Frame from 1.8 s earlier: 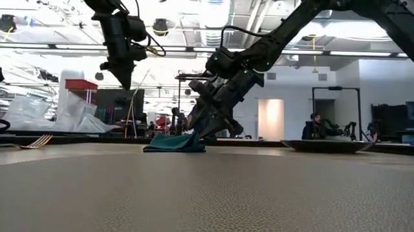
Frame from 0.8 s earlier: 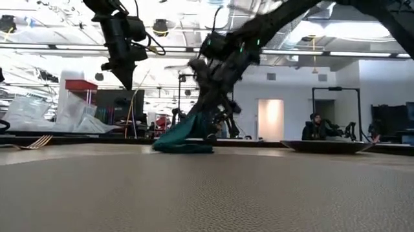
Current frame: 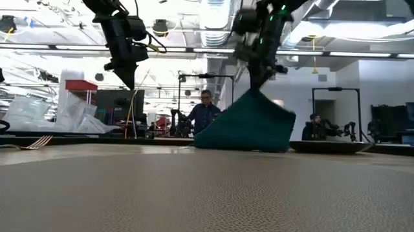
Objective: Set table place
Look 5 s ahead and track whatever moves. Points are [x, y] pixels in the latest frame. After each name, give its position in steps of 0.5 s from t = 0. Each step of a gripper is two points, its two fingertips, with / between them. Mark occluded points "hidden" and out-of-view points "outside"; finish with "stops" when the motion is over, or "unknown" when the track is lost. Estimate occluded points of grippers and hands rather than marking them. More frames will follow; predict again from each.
dark green cloth napkin: [249, 126] [237, 136] [218, 143] [200, 147] stops
left gripper: [132, 91]/[133, 90] [129, 95]/[127, 97] [125, 101]/[122, 104] [125, 107]/[122, 109] [130, 107]/[127, 109] [130, 107]/[126, 109] [118, 108]/[117, 110] [104, 109]/[106, 111] [98, 109]/[101, 111] [101, 109]/[104, 111] [105, 109]/[107, 111]
right gripper: [255, 91]/[253, 90] [220, 111]/[218, 109] [199, 127]/[196, 123] [197, 132]/[190, 127] [195, 132]/[184, 127] [191, 135]/[179, 129] [192, 138]/[179, 133] [197, 144]/[185, 139] [195, 146]/[182, 140] [188, 145]/[177, 139] [185, 146]/[179, 142]

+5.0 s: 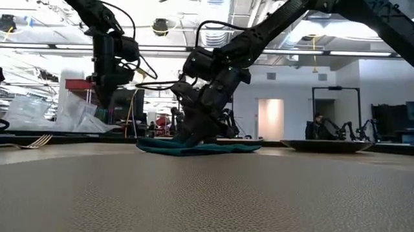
dark green cloth napkin: [197, 147] [197, 146] [194, 144] [195, 146] [194, 147] [208, 148] [229, 148] [235, 148] stops
left gripper: [105, 109]/[107, 111] [108, 110]/[109, 111] [111, 109]/[111, 111] [112, 109]/[112, 111] [115, 109]/[115, 111] [116, 109]/[115, 111] [128, 108]/[121, 110] [148, 102]/[135, 105] [173, 101]/[145, 106] stops
right gripper: [185, 146]/[179, 142] [193, 142]/[191, 140] [181, 121]/[179, 119] [167, 111]/[163, 106] [178, 139]/[165, 131] [196, 147]/[184, 139] [224, 149]/[218, 141] [246, 126]/[242, 121] [240, 103]/[234, 98] [232, 129]/[225, 123] [231, 139]/[223, 133]

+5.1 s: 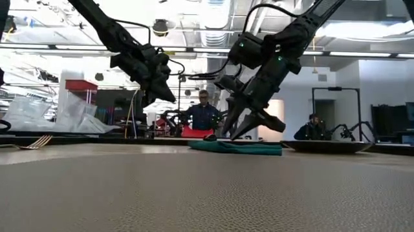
right gripper: [231, 140]/[223, 134] [233, 142]/[221, 135] [234, 144]/[219, 137] [233, 145]/[220, 138] [227, 147]/[215, 141] [226, 143]/[218, 138] [229, 139]/[223, 133] [232, 143]/[222, 135] [227, 145]/[216, 138] [225, 147]/[214, 141] [227, 147]/[216, 142]

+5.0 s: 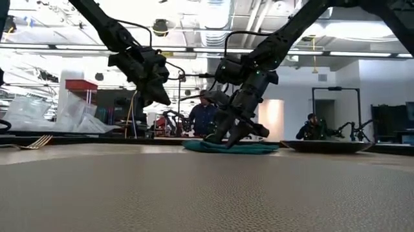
dark green cloth napkin: [230, 148] [229, 147] [227, 146] [227, 147] [227, 147] [227, 147] [225, 147] [220, 147] stops
right gripper: [226, 148]/[216, 142] [224, 146]/[214, 141] [219, 145]/[215, 142] [219, 142]/[217, 139] [228, 143]/[217, 138] [222, 143]/[212, 136] [218, 144]/[208, 138] [209, 147]/[199, 142] [209, 146]/[206, 142] [213, 134]/[210, 132] [215, 129]/[212, 127]

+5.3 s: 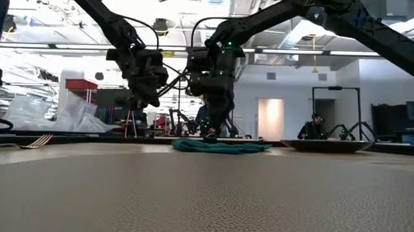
left gripper: [158, 107]/[131, 111] [150, 109]/[126, 113] [142, 111]/[120, 113] [141, 115]/[121, 117] [158, 109]/[131, 111] [180, 112]/[152, 112] [190, 125]/[170, 122] [189, 135]/[176, 131] [191, 140]/[182, 137] [194, 143]/[188, 139] [198, 145]/[193, 141]
right gripper: [215, 131]/[213, 129] [211, 137]/[209, 135] [209, 142]/[207, 140] [217, 140]/[214, 138] [230, 127]/[227, 125] [243, 109]/[241, 108] [255, 88]/[259, 85] [266, 63]/[283, 54] [270, 52]/[292, 42] stops

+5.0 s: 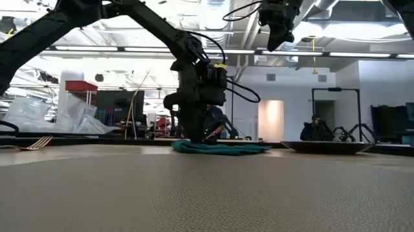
dark green cloth napkin: [220, 148] [219, 145] [219, 142] [218, 139] [213, 140] [209, 142] [211, 145] [205, 145] [173, 146] [136, 146] [131, 146]
left gripper: [198, 145]/[193, 141] [199, 139]/[195, 136] [201, 134]/[198, 132] [202, 128]/[200, 127] [198, 130]/[195, 128] [193, 131]/[191, 130] [198, 140]/[200, 136] [190, 145]/[197, 139] [149, 147]/[178, 136] [113, 140]/[152, 127] [117, 122]/[121, 120]

